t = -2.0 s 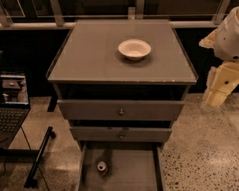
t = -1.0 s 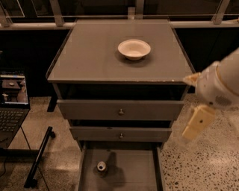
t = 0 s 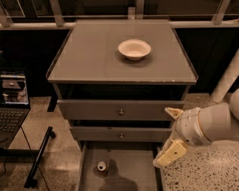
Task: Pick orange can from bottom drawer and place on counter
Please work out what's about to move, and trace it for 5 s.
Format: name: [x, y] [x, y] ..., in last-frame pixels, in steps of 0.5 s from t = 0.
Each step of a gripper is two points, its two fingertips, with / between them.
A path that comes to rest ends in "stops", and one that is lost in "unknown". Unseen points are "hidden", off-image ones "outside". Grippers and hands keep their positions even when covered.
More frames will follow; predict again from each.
robot gripper: [166, 109]/[155, 164] [163, 126]/[148, 178] [162, 134]/[145, 181] [162, 137]/[143, 180] [162, 140]/[140, 179] [153, 144]/[134, 180] [145, 146]/[128, 180] [147, 151]/[128, 181] [143, 153]/[125, 180] [139, 155]/[122, 179] [136, 157]/[119, 180]

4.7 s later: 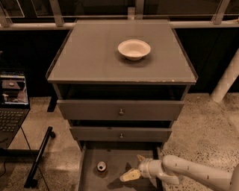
robot gripper: [137, 156]/[121, 179] [136, 158]/[119, 180] [130, 158]/[114, 179] [123, 156]/[108, 178] [121, 156]/[107, 177] [122, 156]/[106, 177] [119, 157]/[104, 177] [115, 157]/[101, 176] [110, 154]/[97, 175] [108, 156]/[96, 173] [103, 159]/[96, 171]

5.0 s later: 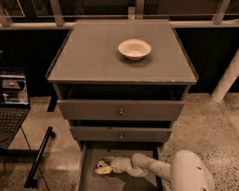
orange can: [102, 168] [102, 168] [103, 168] [106, 167] [113, 165] [119, 163] [118, 161] [119, 158] [123, 156] [124, 156] [125, 156]
robot gripper: [103, 159]/[96, 171] [102, 159]/[96, 170] [102, 160]/[97, 169] [104, 159]/[100, 168] [111, 157]/[107, 165] [116, 154]/[111, 164] [116, 152]/[111, 163] [117, 148]/[112, 161] [121, 144]/[114, 160] [123, 145]/[115, 160] [124, 145]/[117, 160]

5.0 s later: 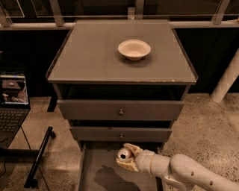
orange can: [125, 156] [122, 144] [119, 126] [117, 112] [108, 101] [94, 79] [83, 51] [76, 33] [77, 31] [80, 28] [81, 23]
robot gripper: [124, 145]/[117, 160] [121, 133]/[113, 149] [118, 114]/[109, 133] [116, 99]/[106, 120] [106, 87]/[97, 111] [90, 63]/[83, 92] [78, 35]/[73, 65] [70, 18]/[66, 48] [72, 16]/[68, 46] [75, 14]/[70, 41] [75, 9]/[71, 34]

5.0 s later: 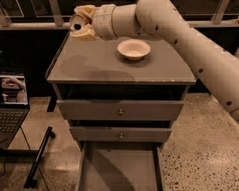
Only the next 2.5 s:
orange can: [81, 23] [87, 25] [91, 29] [93, 31] [93, 31] [95, 44]
robot gripper: [75, 9]/[71, 34] [82, 13]/[77, 35] [87, 17]/[81, 37] [89, 19]/[83, 39] [89, 19]/[83, 39] [89, 20]/[83, 46]

